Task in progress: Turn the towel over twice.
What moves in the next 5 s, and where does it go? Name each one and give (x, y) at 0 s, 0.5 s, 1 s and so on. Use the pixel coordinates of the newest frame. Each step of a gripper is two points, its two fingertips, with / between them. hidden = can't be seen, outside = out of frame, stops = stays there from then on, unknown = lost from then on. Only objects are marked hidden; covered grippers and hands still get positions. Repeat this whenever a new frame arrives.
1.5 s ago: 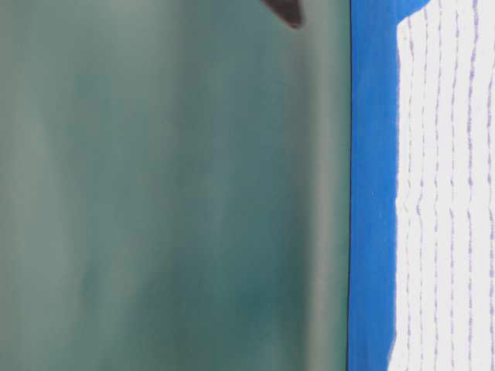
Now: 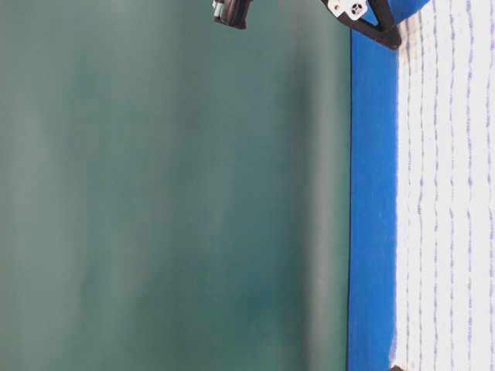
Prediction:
blue and white checked towel: (447, 189) (416, 193) (341, 205) (286, 211) (315, 195) (385, 187) (453, 189) stops
right gripper: (398, 46)/(396, 47) (328, 52)/(326, 54) (221, 63)/(218, 65) (155, 59)/(152, 61) (165, 22)/(162, 25) outside outside outside outside (275, 2)/(268, 3) outside
left gripper: (398, 367)/(395, 366) (308, 353)/(305, 351) (197, 352)/(192, 349) outside outside outside outside outside outside outside outside

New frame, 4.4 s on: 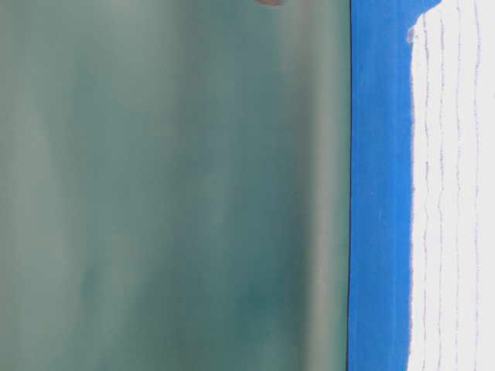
blue and white checked towel: (454, 189) (454, 189) (454, 189) (454, 189) (454, 189) (451, 190) (436, 193) (391, 200) (322, 207) (302, 206) (295, 202)
right gripper: (275, 2)/(268, 3) outside (293, 27)/(281, 33) (380, 38)/(374, 42) (410, 44)/(405, 49) (409, 46)/(406, 50) (369, 45)/(367, 48) (282, 68)/(279, 71) (204, 86)/(201, 89) (174, 74)/(171, 77) (159, 52)/(156, 55)
left gripper: outside outside outside outside outside outside (350, 342)/(346, 340) (257, 328)/(253, 326) (192, 322)/(188, 320) outside outside

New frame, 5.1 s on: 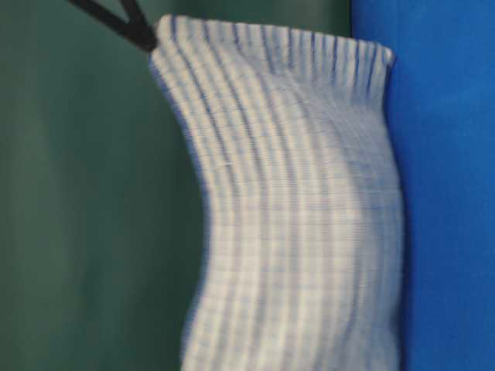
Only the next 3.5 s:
blue and white checked towel: (294, 201) (384, 186) (444, 189) (446, 190) stops

